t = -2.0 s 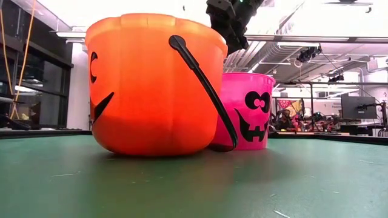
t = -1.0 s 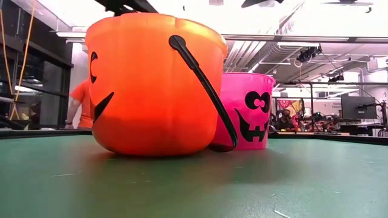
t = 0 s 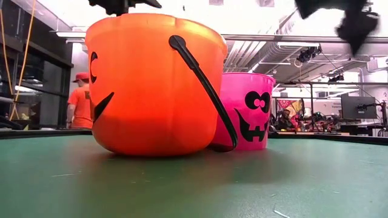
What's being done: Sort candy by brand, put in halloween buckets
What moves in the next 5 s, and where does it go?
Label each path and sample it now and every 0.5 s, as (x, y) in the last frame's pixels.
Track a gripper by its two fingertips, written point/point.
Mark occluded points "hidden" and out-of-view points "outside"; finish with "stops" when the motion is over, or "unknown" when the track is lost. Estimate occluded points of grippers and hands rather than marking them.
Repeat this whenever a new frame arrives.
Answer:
robot's left gripper: (158, 25)/(162, 1) (155, 19)/outside (155, 20)/outside outside outside outside outside outside outside outside outside
robot's right gripper: (342, 35)/(349, 55) outside outside outside (243, 28)/(244, 31) (177, 46)/(180, 49) (176, 36)/(187, 50) (209, 37)/(219, 48) (212, 42)/(222, 52) stops

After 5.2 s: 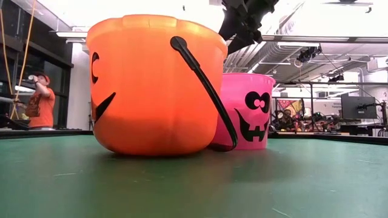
robot's left gripper: outside outside (146, 4)/(146, 4) (184, 49)/(187, 46) (164, 27)/(168, 10) (157, 14)/outside (156, 14)/outside (154, 20)/(158, 1) (154, 22)/(160, 5) outside outside
robot's right gripper: (215, 46)/(225, 55) (219, 38)/(228, 48) outside/(239, 16) outside/(243, 3) outside/(345, 27) outside outside outside outside (222, 18)/(222, 18) (188, 63)/(189, 64)

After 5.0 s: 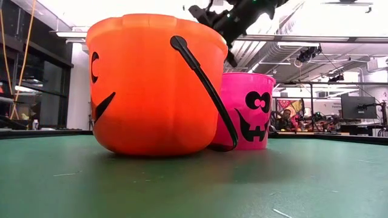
robot's right gripper: (188, 63)/(189, 64) (193, 30)/(203, 48) outside outside outside (333, 64)/(333, 64) (196, 22)/(196, 22) (186, 37)/(195, 51) (334, 46)/(367, 67) outside outside

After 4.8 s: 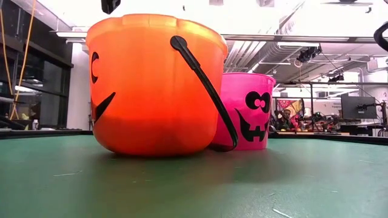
robot's left gripper: outside outside outside outside outside (116, 4)/(116, 4) (109, 30)/(109, 30) (110, 36)/(110, 36) (110, 36)/(110, 36) (103, 36)/(103, 36) (101, 43)/(101, 43)
robot's right gripper: outside outside (247, 29)/(247, 29) (184, 53)/(186, 55) (188, 28)/(196, 44) (246, 19)/(246, 21) (289, 28)/(289, 28) (294, 35)/(294, 35) (305, 81)/(305, 81) (308, 74)/(308, 74) (306, 47)/(306, 47)

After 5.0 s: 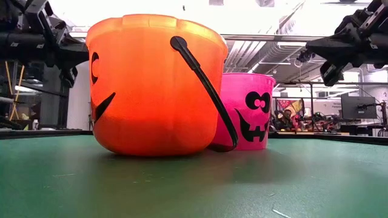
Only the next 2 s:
robot's right gripper: (306, 47)/(306, 47) (306, 49)/(306, 49) (306, 56)/(306, 56) stops

